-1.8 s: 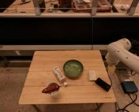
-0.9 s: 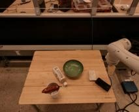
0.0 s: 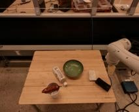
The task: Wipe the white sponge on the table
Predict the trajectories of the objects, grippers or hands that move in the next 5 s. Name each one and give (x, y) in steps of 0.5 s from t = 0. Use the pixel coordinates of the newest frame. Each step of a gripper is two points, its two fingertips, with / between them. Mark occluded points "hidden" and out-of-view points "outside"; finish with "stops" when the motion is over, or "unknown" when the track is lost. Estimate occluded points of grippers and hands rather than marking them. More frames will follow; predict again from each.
robot's right gripper: (109, 72)/(106, 58) (109, 72)/(106, 58) (110, 72)/(107, 58) (105, 71)/(108, 58) (105, 71)/(108, 59) (102, 69)/(109, 59) (100, 68)/(108, 59) (98, 69)/(106, 60) (92, 72)/(100, 63) (90, 74)/(98, 66) (88, 77)/(97, 69)

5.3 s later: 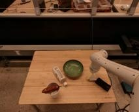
white sponge: (92, 75) (93, 75) (93, 74) (94, 74) (92, 73) (90, 73) (91, 73) (97, 75) (96, 73) (92, 72) (89, 70)
black phone: (103, 84) (103, 84) (103, 85) (103, 85) (103, 85) (103, 85) (104, 85) (105, 86) stops
robot's right gripper: (87, 77)/(96, 70) (86, 77)/(95, 70) (88, 76)/(93, 73) (93, 72)/(93, 71) (95, 67)/(96, 66) (91, 66)/(91, 65) (89, 71)/(90, 71) (96, 72)/(96, 72) (96, 68)/(97, 67) (93, 64)/(93, 64) (89, 66)/(89, 66)

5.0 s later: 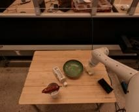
white sponge: (89, 70) (93, 74) (95, 73) (94, 69) (90, 70) (89, 74) (93, 74) (95, 70) (92, 69) (88, 71) (91, 74)
robot's right gripper: (89, 66)/(89, 66) (91, 71)/(91, 70) (95, 70)/(96, 69) (93, 65)/(94, 65) (89, 67)/(89, 66) (88, 71)/(88, 70) (92, 71)/(93, 71) (96, 67)/(96, 66) (91, 63)/(91, 63) (87, 67)/(87, 67) (90, 71)/(91, 70)

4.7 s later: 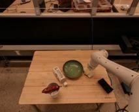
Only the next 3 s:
white sponge: (88, 73) (94, 74) (97, 70) (93, 67) (89, 70) (93, 72) (96, 74)
robot's right gripper: (87, 69)/(87, 69) (93, 71)/(93, 70) (97, 67)/(97, 66) (92, 64)/(93, 63) (87, 67)/(88, 66) (91, 72)/(91, 71) (97, 69)/(97, 68)

